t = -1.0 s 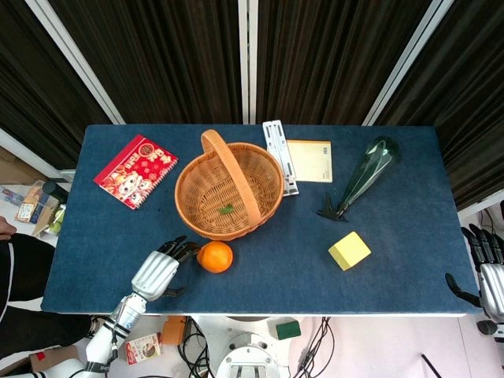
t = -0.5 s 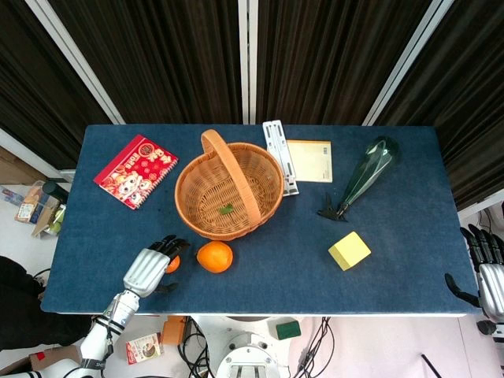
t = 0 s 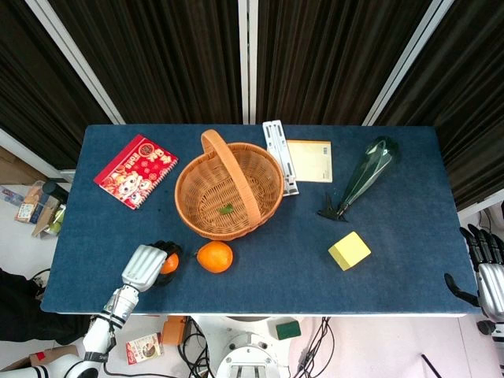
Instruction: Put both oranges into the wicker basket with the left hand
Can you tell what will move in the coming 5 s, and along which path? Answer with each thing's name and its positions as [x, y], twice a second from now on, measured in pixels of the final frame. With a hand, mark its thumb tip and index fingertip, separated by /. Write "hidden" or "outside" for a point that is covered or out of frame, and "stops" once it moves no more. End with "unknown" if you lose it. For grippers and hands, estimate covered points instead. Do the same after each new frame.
small orange: [168, 263] [157, 251] [190, 211] [211, 201] [221, 207] stops
large orange: [215, 257] [215, 257] [215, 257] [215, 257] [215, 257] [215, 257] [215, 257] [215, 257] [219, 259] [224, 267] [224, 269]
left robot hand: [169, 280]/[181, 253] [164, 262]/[169, 242] [198, 222]/[202, 202] [218, 213]/[226, 185] [221, 218]/[228, 175] [187, 252]/[199, 212] [165, 281]/[174, 243] [186, 282]/[197, 246] [205, 283]/[216, 246] [218, 288]/[235, 248] [220, 287]/[237, 255]

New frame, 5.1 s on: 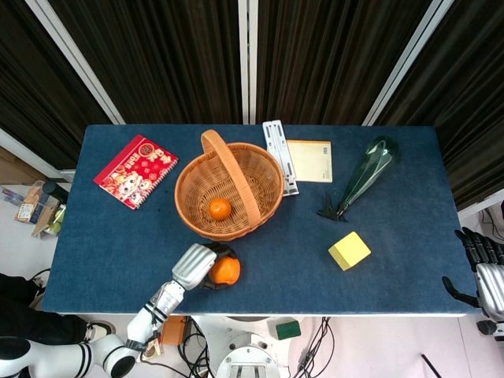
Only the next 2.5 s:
large orange: [224, 269] [213, 263] [204, 215] [216, 198] [233, 184] [251, 177]
left robot hand: [220, 287]/[236, 257] [207, 280]/[222, 251] [202, 234]/[212, 202] [221, 212]/[227, 183] [219, 213]/[228, 177] [167, 238]/[177, 198]

